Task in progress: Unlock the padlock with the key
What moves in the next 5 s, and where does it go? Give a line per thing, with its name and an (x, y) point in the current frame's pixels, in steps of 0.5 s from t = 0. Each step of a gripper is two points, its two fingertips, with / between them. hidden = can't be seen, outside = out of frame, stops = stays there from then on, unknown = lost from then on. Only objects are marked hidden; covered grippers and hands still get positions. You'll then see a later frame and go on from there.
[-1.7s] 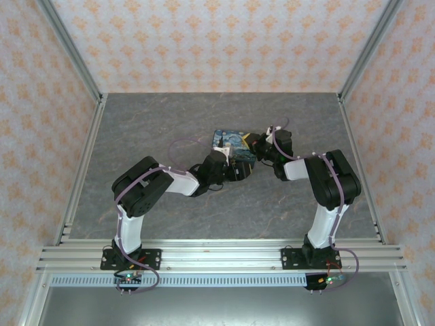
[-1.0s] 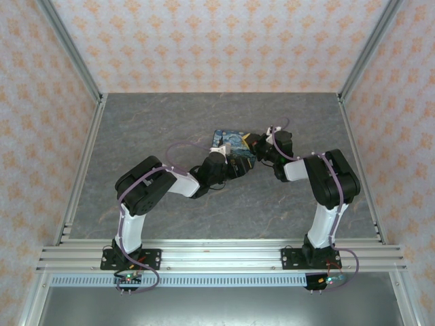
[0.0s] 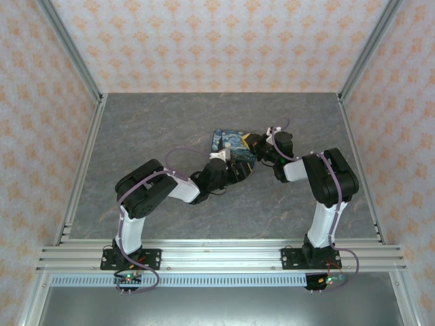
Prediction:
robot's left gripper: (239, 172)/(249, 167) (237, 170)/(247, 166) (235, 169)/(242, 166) (235, 169)/(240, 167) (235, 168)/(238, 167) (236, 168)/(238, 167) (235, 167)/(238, 166) (236, 167)/(238, 166) (234, 165)/(235, 164) (233, 161)/(234, 160) (231, 156)/(232, 155)
robot's right gripper: (243, 138)/(243, 138) (243, 138)/(243, 138) (243, 138)/(243, 138) (243, 138)/(243, 138) (243, 138)/(243, 138) (244, 138)/(244, 138) (244, 139)/(244, 139) (245, 141)/(245, 141) (253, 156)/(253, 156) (246, 176)/(246, 176) (246, 173)/(246, 173)

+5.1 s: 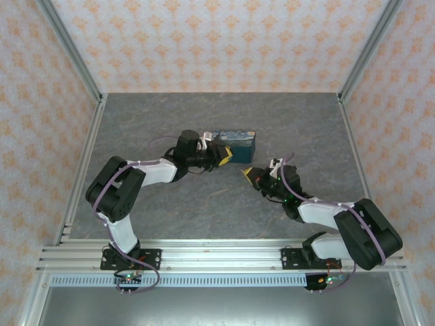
robot's right gripper: (246, 172)/(246, 172) (243, 164)/(243, 164) (238, 159)/(238, 159) (238, 161)/(238, 161) (237, 159)/(237, 159) (237, 159)/(237, 159) (237, 159)/(237, 159) (239, 161)/(239, 161) (238, 159)/(238, 159) stops

